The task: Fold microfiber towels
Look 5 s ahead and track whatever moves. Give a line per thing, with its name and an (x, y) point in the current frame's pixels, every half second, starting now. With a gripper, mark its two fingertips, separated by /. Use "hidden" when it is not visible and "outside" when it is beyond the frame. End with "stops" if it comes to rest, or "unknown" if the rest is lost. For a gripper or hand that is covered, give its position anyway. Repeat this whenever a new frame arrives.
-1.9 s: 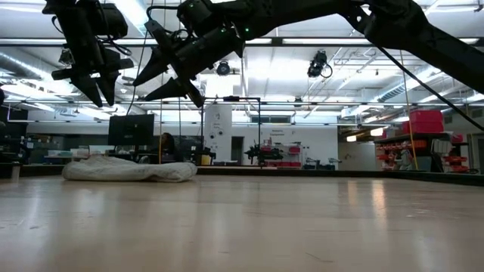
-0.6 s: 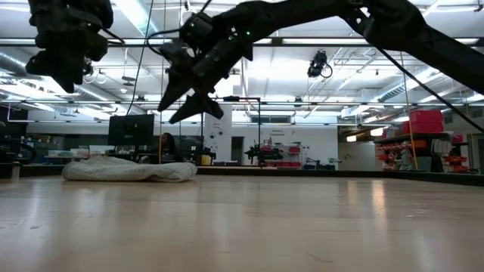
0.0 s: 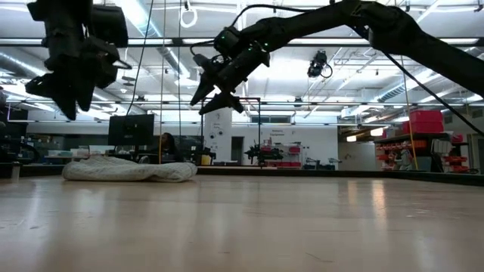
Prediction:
robot's left gripper: (76, 118)/(89, 110) (67, 137)/(84, 127) (62, 163)/(83, 153) (78, 165)/(97, 155) (62, 166)/(83, 157) (73, 166)/(92, 158) (80, 168)/(98, 161) (92, 165)/(92, 164) (108, 146)/(108, 146) (96, 148)/(98, 147) (69, 169)/(87, 163)
robot's right gripper: (188, 105)/(196, 114) (194, 101)/(202, 109) (191, 97)/(199, 106) (189, 95)/(196, 104) (188, 94)/(194, 102) (188, 93)/(194, 102) (187, 92)/(194, 101) (188, 93)/(193, 100) (187, 92)/(193, 101) (187, 91)/(192, 99) (185, 87)/(192, 99)

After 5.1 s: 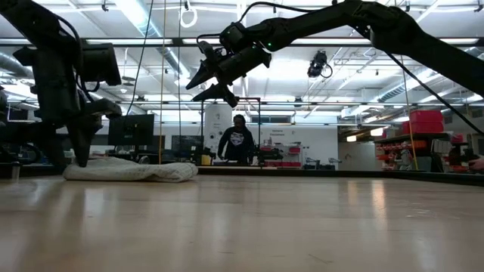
light grey microfiber towel: (129, 171) (130, 171) (134, 171) (143, 169) (147, 160) (146, 164) (145, 166) stops
robot's left gripper: (66, 171)/(85, 165) (75, 180)/(93, 172) (89, 176)/(101, 170) (106, 165)/(107, 164) (121, 140)/(122, 140) (117, 149)/(118, 149) (117, 161)/(118, 161) (116, 160)/(127, 156) (117, 158)/(132, 152) (112, 171)/(128, 165) (111, 177)/(126, 171)

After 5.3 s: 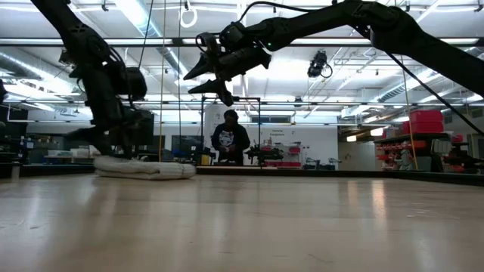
light grey microfiber towel: (143, 169) (144, 170) (145, 170) (145, 168) (142, 164) (140, 161) (143, 160) (147, 160) (151, 162) (157, 160) (161, 158)
robot's left gripper: (111, 166)/(126, 162) (106, 166)/(120, 162) (106, 181)/(123, 175) (118, 178)/(120, 177) (125, 147)/(126, 146) (127, 143)/(128, 143) (128, 147)/(129, 146) (135, 144)/(136, 144) (138, 149)/(139, 149) (154, 139)/(155, 139) (151, 139)/(152, 139)
robot's right gripper: (182, 78)/(187, 91) (182, 77)/(187, 91) (182, 76)/(187, 90) (182, 76)/(186, 89) (182, 75)/(186, 88) (179, 71)/(183, 84) (175, 57)/(177, 68) (206, 25)/(206, 25) outside (289, 30)/(289, 30) (324, 89)/(324, 89)

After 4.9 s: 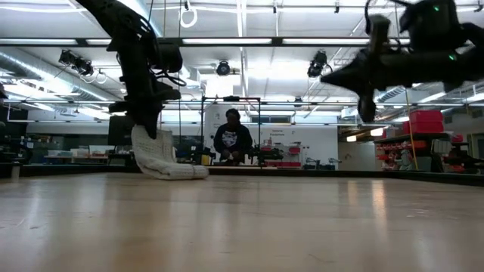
light grey microfiber towel: (161, 158) (160, 158) (159, 158) (159, 158) (159, 159) (163, 163) (182, 163) (210, 158) (226, 156) (238, 159) (264, 160)
robot's left gripper: (152, 138)/(154, 138) (150, 139)/(152, 139) (151, 139)/(152, 139) (151, 139)/(152, 138) (150, 139)/(151, 139) (150, 138)/(151, 138) (175, 150)/(176, 150) (209, 135)/(210, 135) (219, 148)/(220, 148) (234, 144)/(235, 145) (258, 141)/(259, 142)
robot's right gripper: (315, 73)/(315, 73) (335, 65)/(334, 74) outside outside outside outside outside/(431, 2) outside/(423, 5) outside/(405, 19) (422, 16)/(380, 51) (393, 49)/(368, 73)

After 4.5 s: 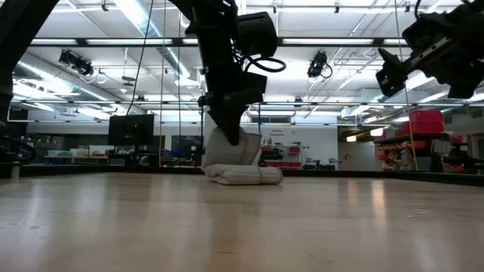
light grey microfiber towel: (238, 159) (264, 160) (278, 160) (287, 162) (289, 168) (282, 164) (274, 151) (273, 147) (278, 146) (295, 149) (314, 168)
robot's left gripper: (234, 144)/(235, 145) (258, 141)/(259, 142) (274, 144)/(275, 145) (285, 142)/(286, 142) (292, 167)/(293, 167) (286, 159)/(287, 160) (269, 115)/(270, 115) (270, 101)/(271, 101) (273, 99)/(274, 99) (298, 102)/(299, 101) (294, 145)/(297, 142)
robot's right gripper: (422, 16)/(380, 51) (393, 49)/(368, 73) (383, 65)/(367, 79) (378, 51)/(371, 56) (380, 40)/(375, 43) (384, 35)/(372, 43) (389, 31)/(368, 46) (395, 26)/(364, 48) (400, 23)/(361, 50) stops

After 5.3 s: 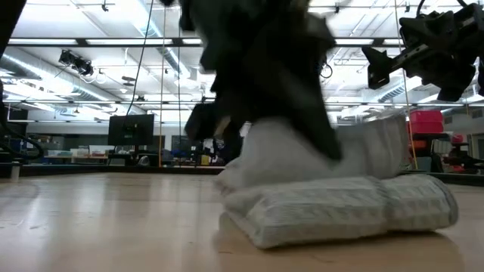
light grey microfiber towel: (330, 184) (378, 206) (382, 187) stops
robot's left gripper: (330, 151)/(335, 148) (389, 198)/(439, 162) (383, 158)/(479, 77) (331, 114)/(391, 66) (268, 56)/(285, 54) outside outside (111, 63)/(109, 51) (157, 94)/(157, 94) stops
robot's right gripper: (399, 22)/(361, 49) (396, 23)/(367, 42) (391, 26)/(371, 39) (385, 30)/(376, 36) (382, 32)/(379, 34) (387, 28)/(376, 35) (392, 24)/(371, 38) (398, 21)/(367, 41) (403, 17)/(363, 43) stops

